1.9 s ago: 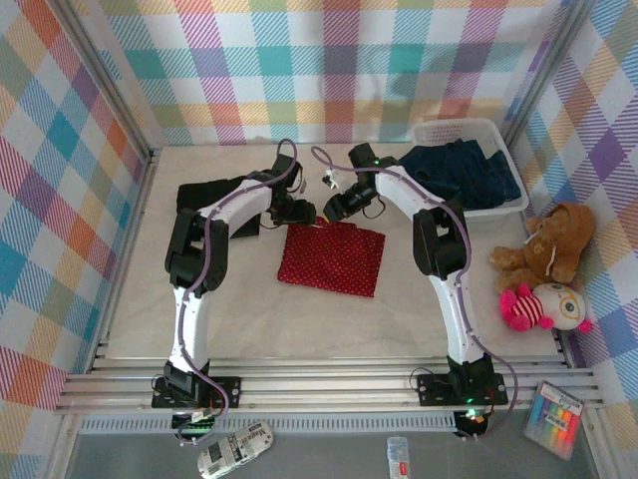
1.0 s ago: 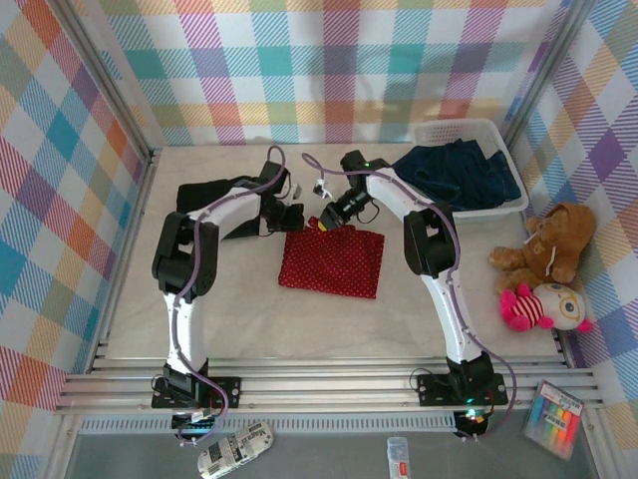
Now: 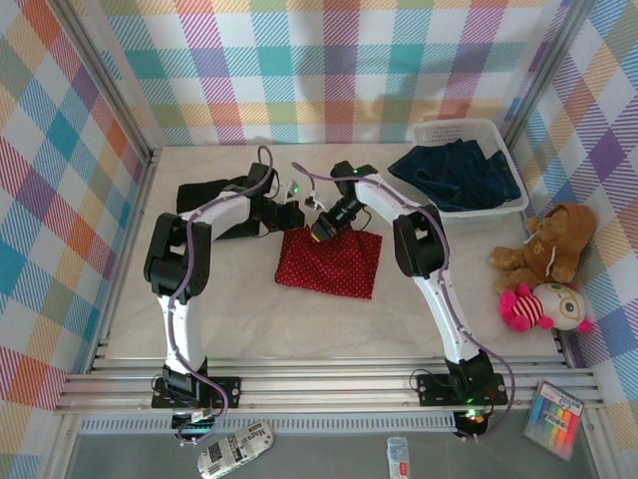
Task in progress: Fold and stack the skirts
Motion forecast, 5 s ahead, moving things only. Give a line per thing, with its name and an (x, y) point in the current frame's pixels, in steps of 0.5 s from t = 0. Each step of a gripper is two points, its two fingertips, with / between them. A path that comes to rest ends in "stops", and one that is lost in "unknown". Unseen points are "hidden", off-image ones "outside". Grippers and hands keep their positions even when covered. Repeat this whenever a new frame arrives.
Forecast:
red polka-dot skirt: (329, 260) (330, 262) (331, 262) (334, 263) (304, 235) (247, 205) (215, 202) (199, 200) (194, 195) (189, 201) (187, 206)
black skirt: (219, 209) (219, 209) (219, 209) (219, 209) (219, 209) (216, 210) (204, 211) (194, 211) (189, 211) stops
robot's left gripper: (304, 224)/(304, 224) (277, 229)/(299, 223) (282, 251)/(303, 247) (301, 256)/(301, 256) (278, 215)/(278, 215) (226, 176)/(226, 176) (166, 187)/(166, 187) (184, 180)/(184, 180) (168, 163)/(169, 163) (149, 192)/(152, 191) (147, 193)/(177, 177)
robot's right gripper: (314, 242)/(314, 242) (329, 229)/(341, 224) (327, 250)/(351, 259) (335, 250)/(362, 263) (342, 232)/(370, 246) (349, 222)/(377, 236) (353, 225)/(383, 239) (361, 221)/(391, 234) (365, 222)/(396, 236) (368, 228)/(400, 241) (388, 225)/(420, 240)

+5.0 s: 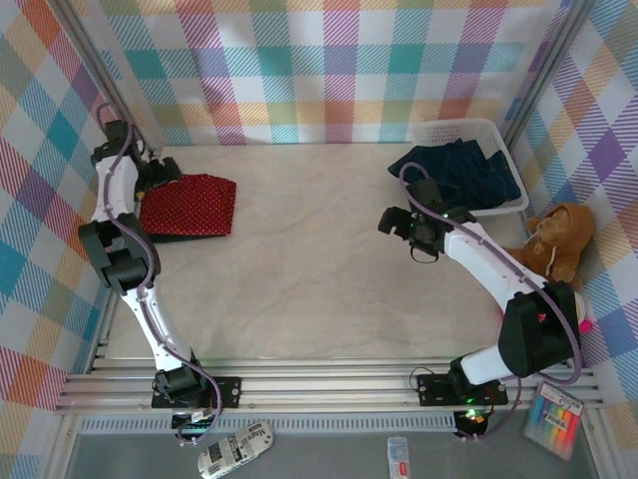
red polka-dot skirt: (187, 206) (187, 206) (213, 199) (227, 198) (233, 198) stops
black skirt: (185, 212) (185, 212) (209, 205) (223, 204) (229, 204) stops
denim skirt with buttons: (457, 176) (457, 176) (457, 176) (457, 176) (455, 175) (456, 164) (428, 153) (350, 161) (346, 251) (354, 272) (350, 258)
robot's left gripper: (146, 193)/(176, 178) (179, 210)/(205, 194) (205, 203)/(231, 187) (223, 198)/(247, 180) (219, 197)/(244, 178) (215, 198)/(240, 176) (227, 195)/(250, 174) (246, 185)/(269, 165) (228, 188)/(254, 167) (251, 217)/(279, 199) (291, 233)/(320, 220)
robot's right gripper: (388, 226)/(420, 240) (417, 211)/(449, 228) (460, 183)/(492, 201) (417, 184)/(448, 179) (438, 170)/(438, 170) (478, 100)/(480, 100) (462, 49)/(463, 49) (373, 46)/(374, 46) (410, 149)/(422, 151) (368, 222)/(397, 222) (364, 256)/(392, 267)

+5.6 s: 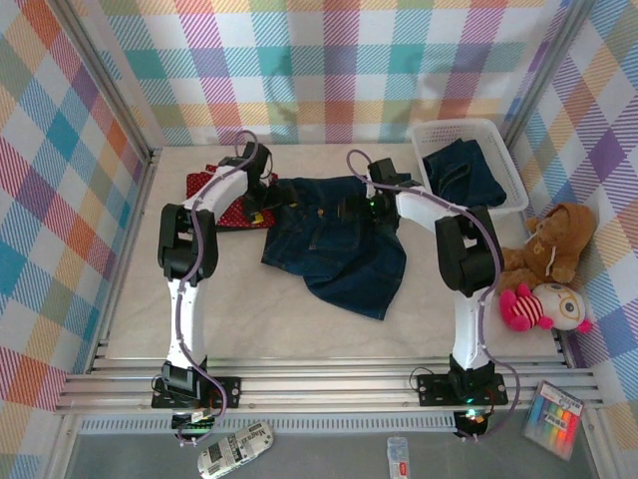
red polka-dot skirt: (231, 198) (207, 192) stops
black skirt: (228, 203) (204, 197) stops
denim skirt with buttons: (341, 237) (341, 237) (341, 237) (341, 237) (339, 239) (333, 242) (327, 245) (327, 245) (328, 245) (330, 243) (332, 241)
robot's left gripper: (263, 218)/(291, 206) (235, 213)/(260, 196) (267, 243)/(295, 233) (276, 256)/(291, 251) (271, 229)/(272, 229) (256, 209)/(257, 209) (251, 271)/(269, 257) (246, 274)/(267, 258) (247, 278)/(267, 262) (255, 282)/(273, 273) (259, 269)/(259, 269)
robot's right gripper: (344, 213)/(372, 217) (352, 262)/(374, 245) (385, 261)/(415, 260) (386, 271)/(405, 277) (395, 258)/(395, 258) (408, 229)/(408, 229) (395, 263)/(407, 269) (394, 284)/(404, 289) (398, 280)/(399, 280) (400, 273)/(400, 273) (403, 262)/(404, 262)

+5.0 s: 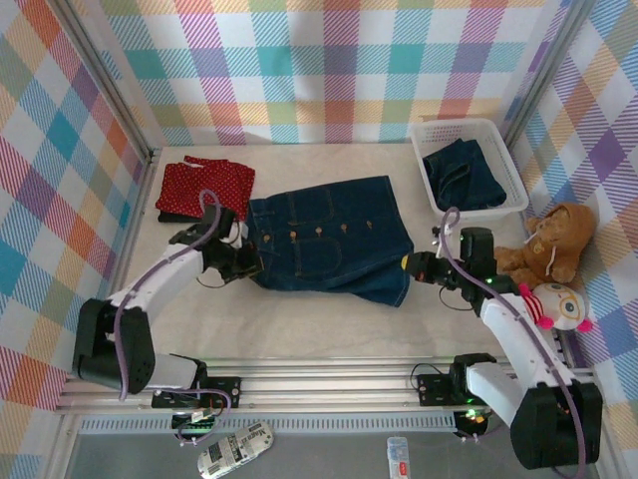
denim skirt with buttons: (332, 241) (321, 213) (324, 193) (333, 162) (335, 190) (333, 218) (333, 219) (327, 239) stops
robot's left gripper: (259, 268)/(259, 268) (221, 153)/(221, 153) (231, 117)/(232, 117) (242, 90)/(242, 90) (225, 280)/(252, 262) (263, 235)/(291, 219) (279, 247)/(305, 230) (267, 267)/(297, 255) (248, 253)/(278, 236) (244, 252)/(273, 233) (241, 254)/(270, 235)
robot's right gripper: (404, 261)/(404, 261) (428, 187)/(429, 187) (430, 132)/(430, 132) (431, 62)/(431, 62) (393, 266)/(416, 257) (392, 234)/(414, 249) (369, 246)/(390, 267) (381, 268)/(402, 292) (402, 289)/(424, 315) (403, 296)/(419, 318) (394, 294)/(407, 316)

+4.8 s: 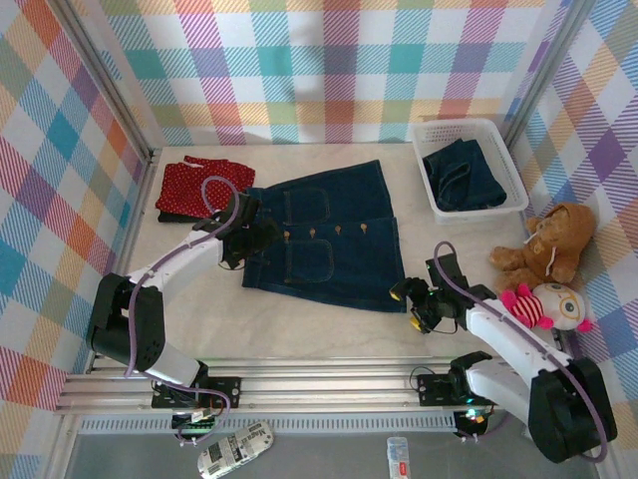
denim skirt with buttons: (327, 239) (327, 239) (327, 239) (327, 239) (327, 238) (327, 238) (327, 238) (331, 238) (330, 223) (326, 211) (324, 213)
robot's left gripper: (242, 254)/(271, 235) (240, 254)/(269, 235) (239, 256)/(267, 237) (238, 261)/(266, 241) (241, 300)/(265, 278) (248, 291)/(263, 273) (255, 280)/(257, 276) (253, 281)/(253, 280) (251, 222)/(252, 222) (244, 216)/(245, 215) (244, 219)/(250, 213)
robot's right gripper: (395, 295)/(411, 317) (389, 296)/(402, 317) (392, 297)/(404, 318) (402, 299)/(403, 301) (404, 301)/(404, 301) (403, 301)/(403, 301) (404, 299)/(404, 299) (424, 278)/(424, 278) (420, 197)/(420, 198) (391, 157)/(392, 157) (377, 158)/(382, 162)

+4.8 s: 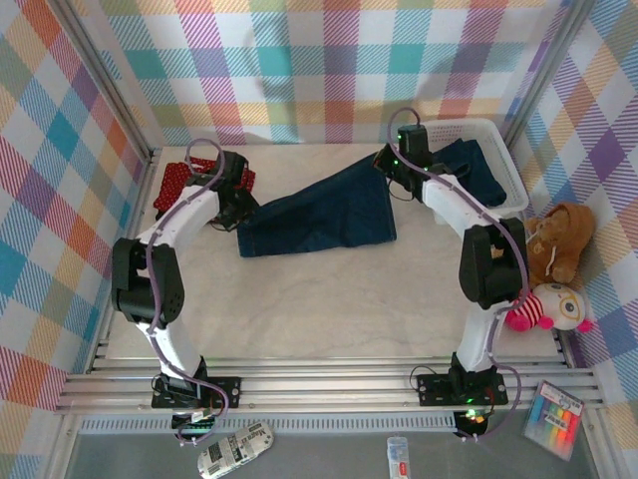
denim skirt with buttons: (325, 212) (324, 214) (330, 234) (339, 260) (339, 265) stops
robot's left gripper: (243, 217)/(244, 216) (236, 220)/(262, 198) (277, 231)/(304, 214) (293, 273)/(322, 258) (291, 236)/(321, 223) (283, 232)/(311, 216) (273, 245)/(300, 226) (265, 261)/(289, 237) (264, 257)/(291, 238) (249, 276)/(270, 256) (249, 291)/(267, 277)
robot's right gripper: (382, 158)/(382, 158) (369, 159)/(392, 178) (344, 201)/(368, 218) (373, 258)/(399, 277) (362, 225)/(385, 244) (341, 211)/(362, 229) (339, 204)/(360, 223) (318, 220)/(339, 237) (349, 225)/(373, 242) (361, 257)/(386, 275) (362, 258)/(388, 276)

